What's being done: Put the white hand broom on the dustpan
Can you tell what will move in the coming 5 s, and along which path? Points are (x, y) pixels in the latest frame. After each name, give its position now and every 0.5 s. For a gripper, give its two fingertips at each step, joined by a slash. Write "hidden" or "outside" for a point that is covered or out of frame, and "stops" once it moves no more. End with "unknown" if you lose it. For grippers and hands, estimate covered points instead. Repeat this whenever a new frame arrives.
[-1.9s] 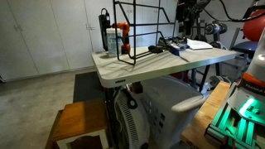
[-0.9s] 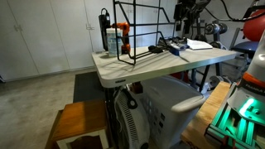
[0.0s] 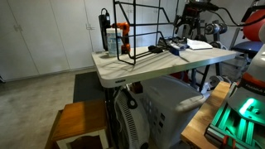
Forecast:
white hand broom with blue bristles: (173, 49) (173, 49) (173, 49) (173, 49) (173, 49) (173, 49) (177, 49) (181, 47) (185, 45) (189, 42) (198, 40)
gripper: (189, 36)/(177, 35) (191, 44)/(179, 43) (190, 45)/(178, 45) (187, 45)/(176, 46) (186, 48)/(174, 49) (182, 52)/(177, 52) (181, 50)/(179, 50) (185, 47)/(183, 47) (187, 45)/(186, 45) (188, 42)/(187, 42) (197, 39)/(196, 39)

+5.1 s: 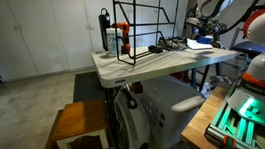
white hand broom with blue bristles: (201, 39) (206, 44) (204, 47) (201, 45) (199, 43) (198, 42) (197, 41) (195, 41) (193, 44) stops
gripper: (200, 39)/(199, 38) (203, 46)/(202, 45) (200, 49)/(199, 48) (196, 47)/(195, 47) (194, 45)/(193, 45) (194, 44)/(193, 43) (193, 42)/(192, 41) (190, 40)/(190, 40) (190, 44)/(189, 43) (193, 43)/(189, 40) (201, 41)/(192, 38)

